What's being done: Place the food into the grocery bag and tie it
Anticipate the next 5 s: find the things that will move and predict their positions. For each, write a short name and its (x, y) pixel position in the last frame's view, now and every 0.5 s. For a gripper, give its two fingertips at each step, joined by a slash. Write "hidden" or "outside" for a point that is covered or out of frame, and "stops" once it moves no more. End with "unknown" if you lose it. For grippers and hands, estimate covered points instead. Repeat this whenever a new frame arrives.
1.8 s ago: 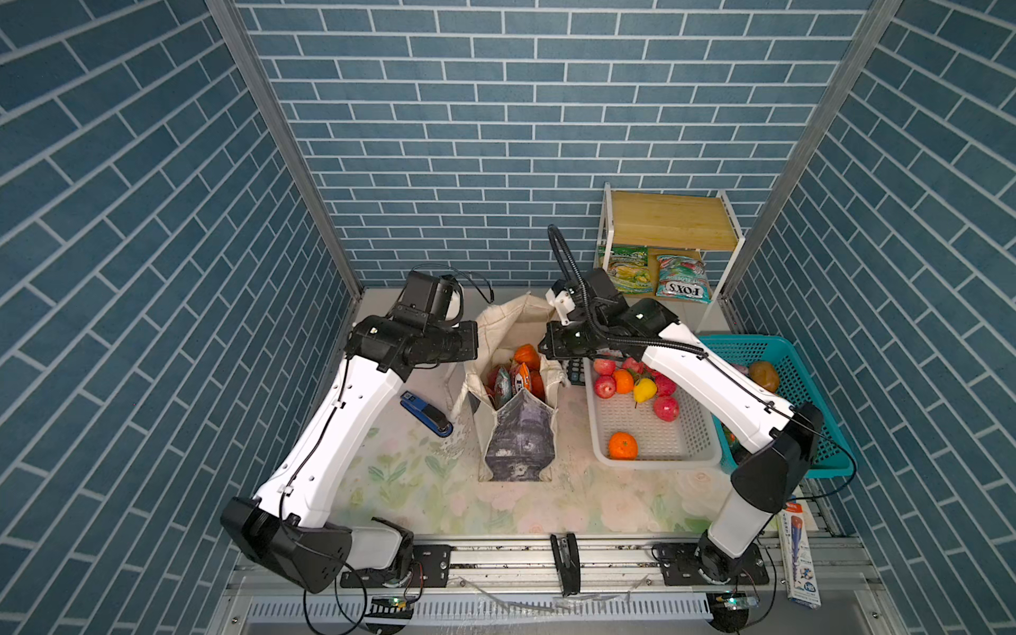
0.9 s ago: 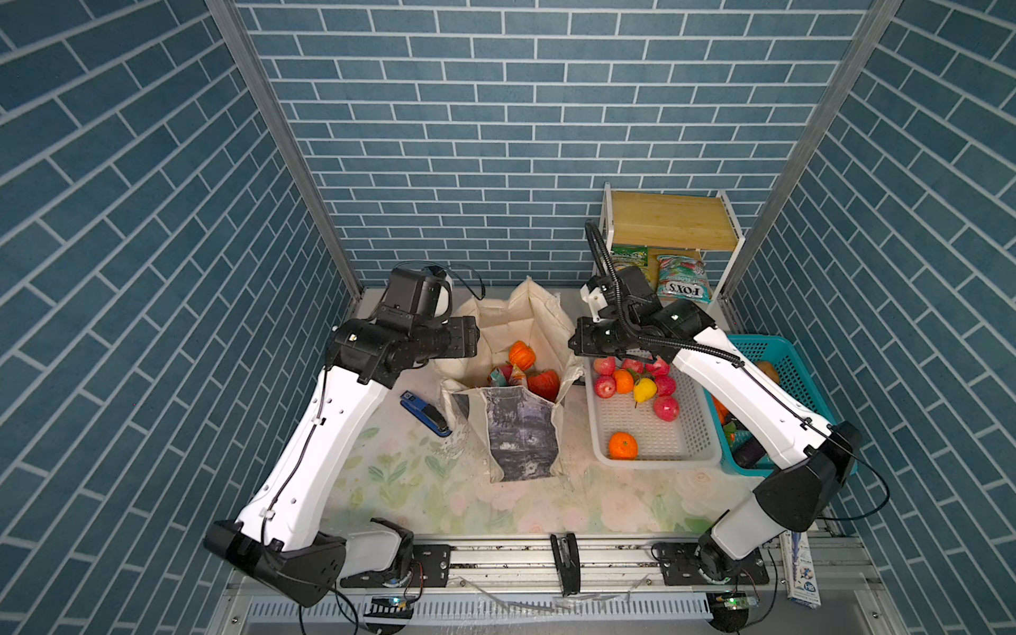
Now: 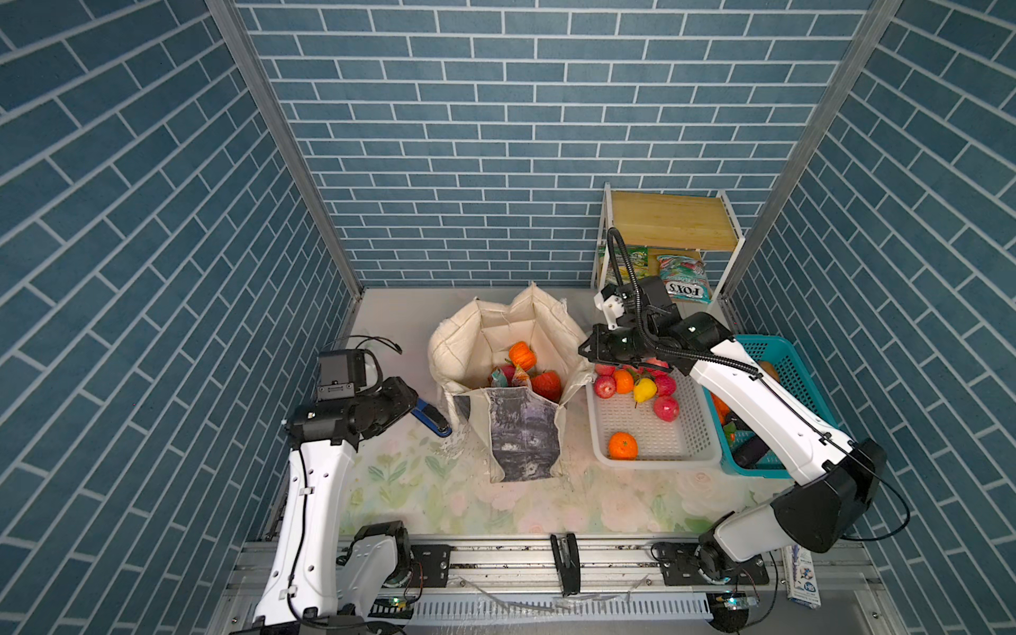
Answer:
robot's left gripper: (399, 405)/(417, 390) (424, 417)/(437, 403) (432, 408)/(444, 394) (439, 409)/(448, 399) (443, 406)/(444, 405) (405, 352)/(407, 351) (409, 316)/(410, 314) (415, 300)/(416, 299) (396, 302)/(398, 300) (382, 306)/(383, 304) (382, 306)/(383, 304)
robot's right gripper: (579, 351)/(580, 351) (580, 353)/(580, 354) (580, 353)/(580, 353) (580, 353)/(580, 353) (580, 353)/(580, 353) (580, 353)/(580, 353) (578, 353)/(579, 353) (578, 325)/(592, 328) (621, 336)/(636, 344) (603, 355)/(614, 368) (592, 358)/(601, 371)

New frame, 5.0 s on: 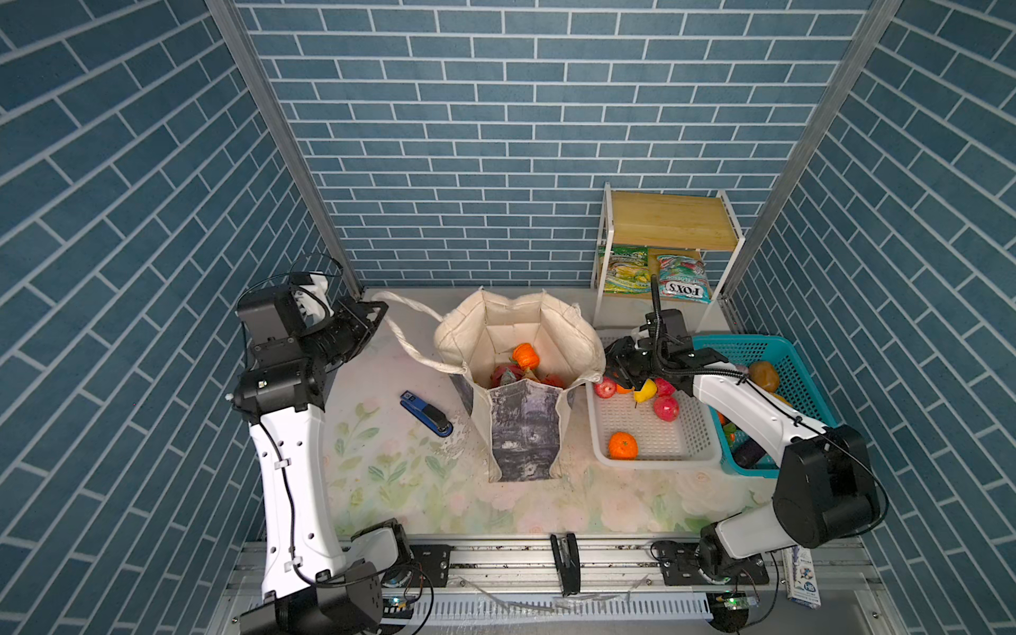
robot's right gripper: (592, 358)/(601, 371) (579, 363)/(587, 375) (582, 362)/(582, 363) (614, 345)/(614, 345) (598, 360)/(598, 361) (582, 366)/(586, 373) (569, 360)/(575, 370) (564, 349)/(566, 355) (592, 346)/(592, 347) (608, 332)/(608, 332) (607, 300)/(607, 300)

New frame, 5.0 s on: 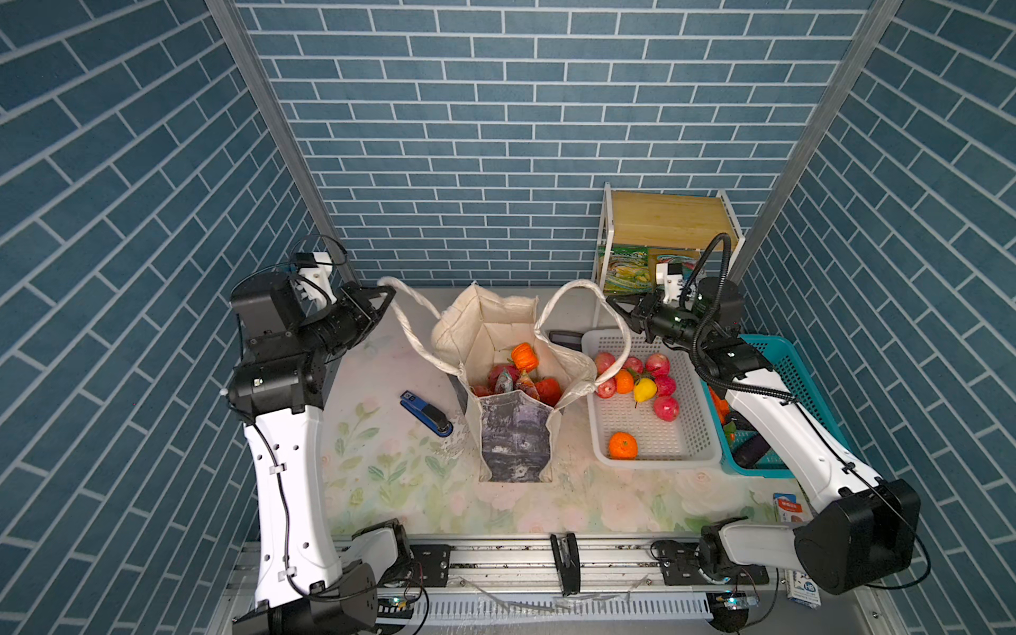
robot's left gripper: (390, 291)/(391, 290) (438, 280)/(440, 279) (449, 286)/(451, 285) (448, 291)/(450, 290) (448, 291)/(449, 290) (448, 293)/(449, 292) (447, 288)/(449, 287) (451, 288)/(453, 287) (479, 277)/(481, 276) (501, 278)/(503, 278) (495, 290)/(514, 285)
robot's right gripper: (607, 300)/(607, 300) (570, 299)/(570, 300) (571, 322)/(571, 322) (569, 342)/(575, 345) (569, 345)/(574, 347) (570, 353)/(572, 353) (569, 306)/(571, 307) (552, 265)/(553, 265) (510, 281)/(511, 281) (491, 284)/(492, 284) (493, 269)/(494, 270)

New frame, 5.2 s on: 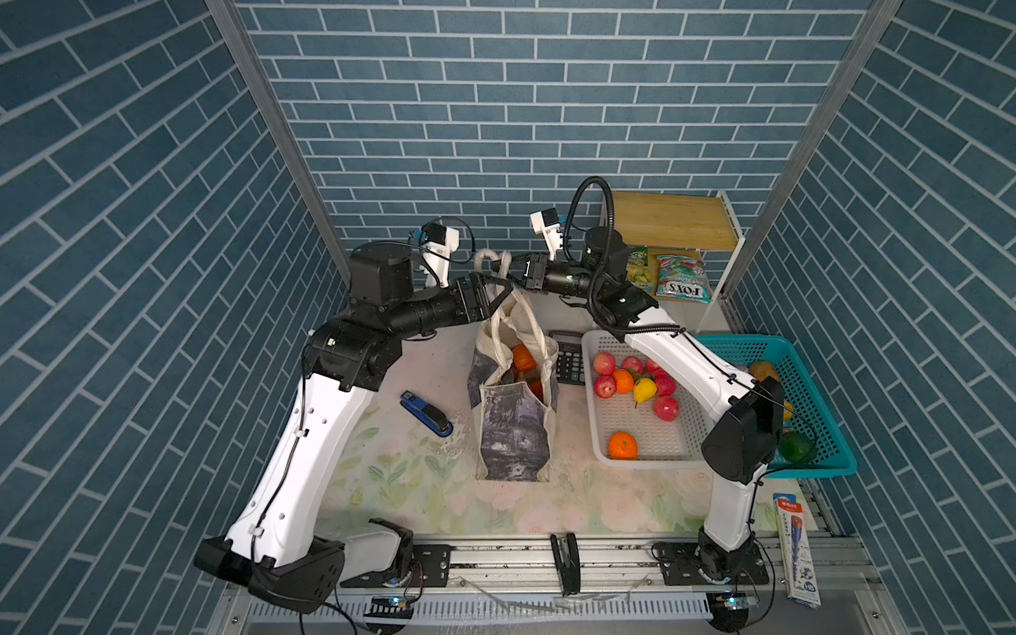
robot's left gripper: (489, 290)/(513, 285) (463, 274)/(479, 261) (486, 275)/(492, 254) (497, 263)/(499, 246) (501, 257)/(502, 247) (505, 252)/(505, 249) (502, 265)/(502, 263) (506, 268)/(507, 266) (511, 256)/(511, 254) stops
robot's right gripper: (494, 265)/(494, 265) (498, 270)/(499, 270) (501, 272)/(502, 273) (502, 274)/(503, 274) (503, 274)/(504, 275) (503, 278)/(504, 278) (505, 271)/(509, 271) (502, 249)/(506, 249) (545, 263)/(549, 262) (550, 309)/(553, 307) (522, 305)/(522, 302)

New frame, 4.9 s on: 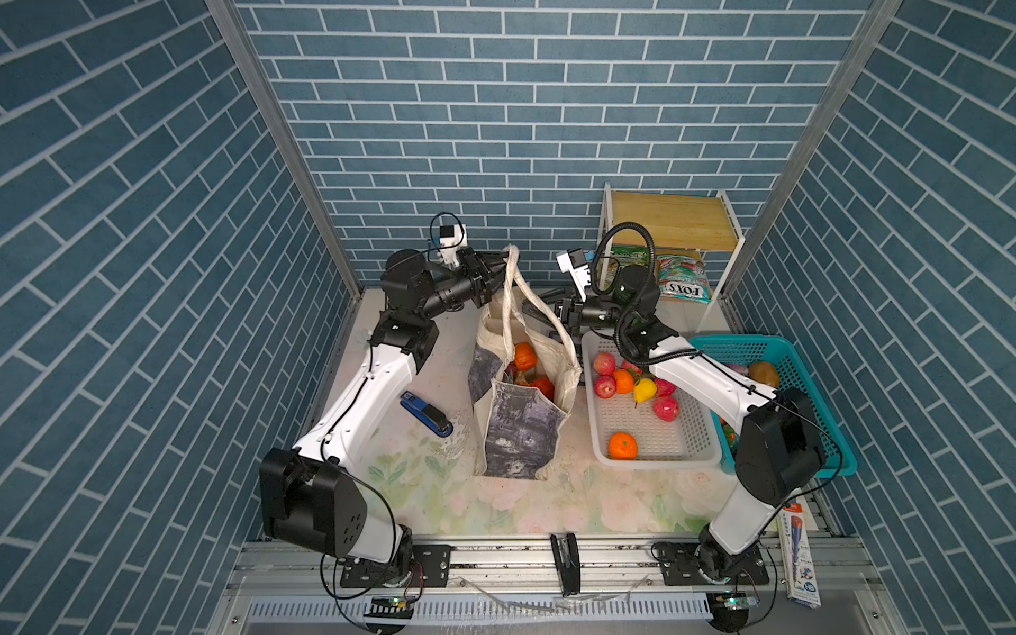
cream canvas tote bag with grey print: (522, 371) (519, 373) (515, 377) (512, 379) stops
robot's left gripper: (516, 258)/(516, 256) (514, 266)/(515, 265) (513, 274)/(514, 272) (510, 279)/(511, 278) (505, 283)/(506, 282) (500, 283)/(502, 282) (496, 287)/(498, 287) stops
robot's right gripper: (524, 308)/(524, 304) (512, 303)/(509, 296) (507, 306)/(502, 297) (500, 309)/(496, 300) (496, 310)/(494, 301) (494, 305)/(492, 296) (490, 308)/(490, 301) (489, 310)/(491, 304) (488, 313)/(491, 307) (488, 315)/(489, 312) (489, 320)/(490, 318)

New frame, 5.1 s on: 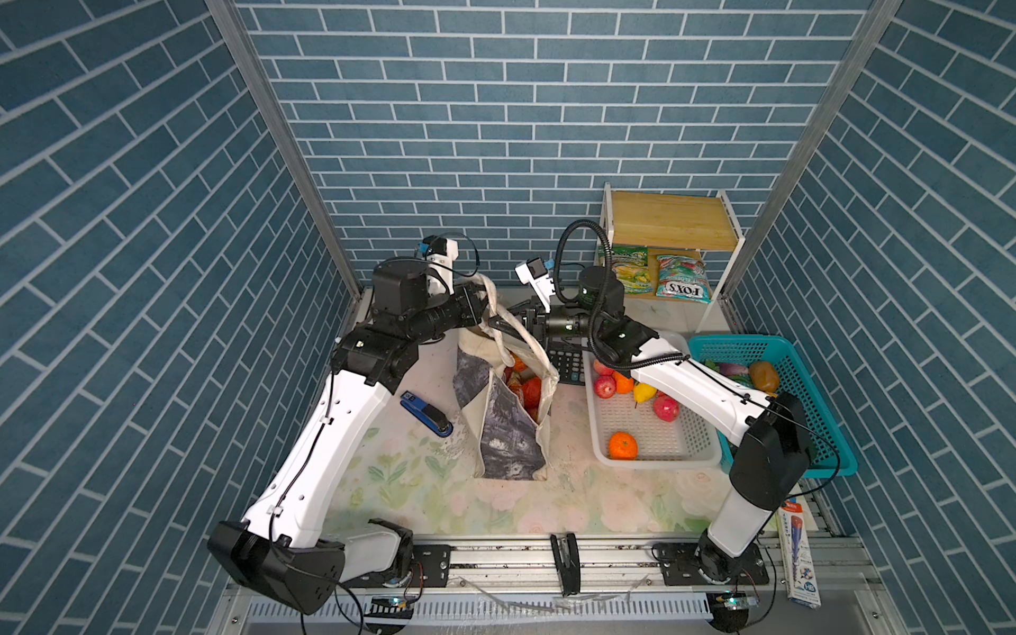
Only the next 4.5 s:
robot's left gripper: (490, 288)/(492, 288) (493, 300)/(495, 299) (490, 314)/(493, 314) (484, 323)/(487, 323) (477, 341)/(480, 341) (455, 347)/(458, 347) (432, 339)/(435, 339) (416, 340)/(419, 340) (414, 349)/(417, 348) (415, 351)/(417, 350)
robot's right gripper: (490, 321)/(491, 319) (499, 327)/(499, 325) (503, 333)/(504, 332) (516, 330)/(517, 328) (538, 319)/(540, 318) (555, 312)/(557, 311) (570, 319)/(572, 318) (606, 343)/(608, 342) (616, 349)/(618, 348) (617, 350)/(620, 350)

